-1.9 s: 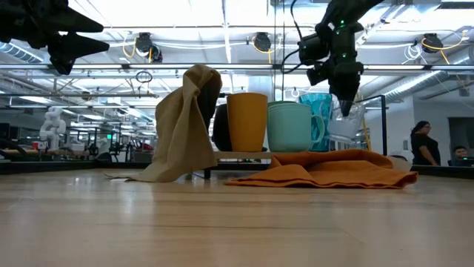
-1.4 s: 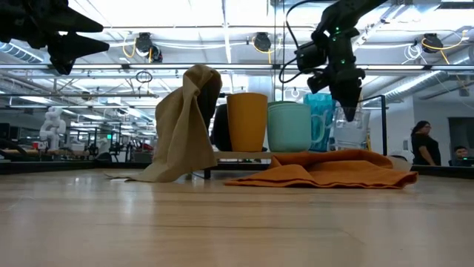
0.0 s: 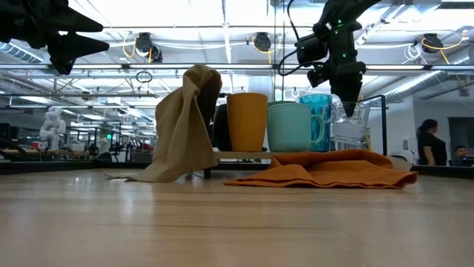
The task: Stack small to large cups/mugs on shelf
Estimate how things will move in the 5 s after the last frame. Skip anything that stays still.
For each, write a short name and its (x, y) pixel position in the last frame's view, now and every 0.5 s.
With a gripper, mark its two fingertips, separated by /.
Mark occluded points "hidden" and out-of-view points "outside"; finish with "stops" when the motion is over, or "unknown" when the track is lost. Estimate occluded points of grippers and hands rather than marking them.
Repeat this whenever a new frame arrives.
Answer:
robot's left gripper: (109, 45)/(103, 28) (109, 45)/(103, 28) (109, 45)/(103, 28) (109, 45)/(102, 27) (109, 45)/(102, 27) (112, 29)/(104, 10) (111, 5)/outside (110, 1)/outside outside (109, 1)/outside (111, 3)/outside
robot's right gripper: (353, 109)/(353, 109) (354, 109)/(354, 109) (354, 109)/(354, 109) (352, 108)/(351, 109) (354, 107)/(353, 107) (350, 46)/(350, 47) outside outside (393, 0)/(391, 3) (363, 58)/(363, 60) (358, 71)/(358, 73)

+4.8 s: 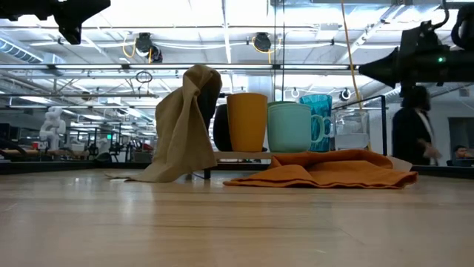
robot's left gripper: (109, 0)/outside (111, 4)/outside (112, 6)/outside (112, 7)/outside (112, 8)/outside (110, 4)/outside outside outside (69, 5)/outside (87, 29)/(60, 12) (113, 52)/(99, 40)
robot's right gripper: (359, 67)/(360, 68) (354, 75)/(354, 77) (359, 62)/(358, 64) (363, 61)/(361, 62) (368, 62)/(366, 64) (366, 64)/(365, 66) (366, 64)/(365, 66) (366, 63)/(365, 65) stops

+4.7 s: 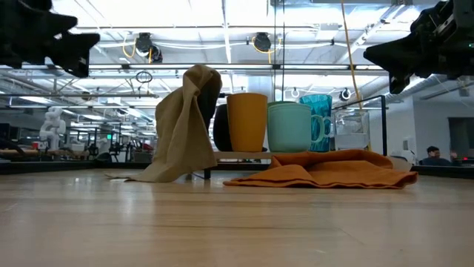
robot's left gripper: (97, 34)/(74, 19) (119, 56)/(107, 46) (121, 63)/(109, 52) (122, 69)/(112, 57) (117, 60)/(117, 60) stops
robot's right gripper: (366, 58)/(364, 60) (366, 60)/(364, 62) (366, 63)/(364, 65) (366, 63)/(364, 65) (365, 66)/(365, 66) (369, 71)/(369, 71) stops

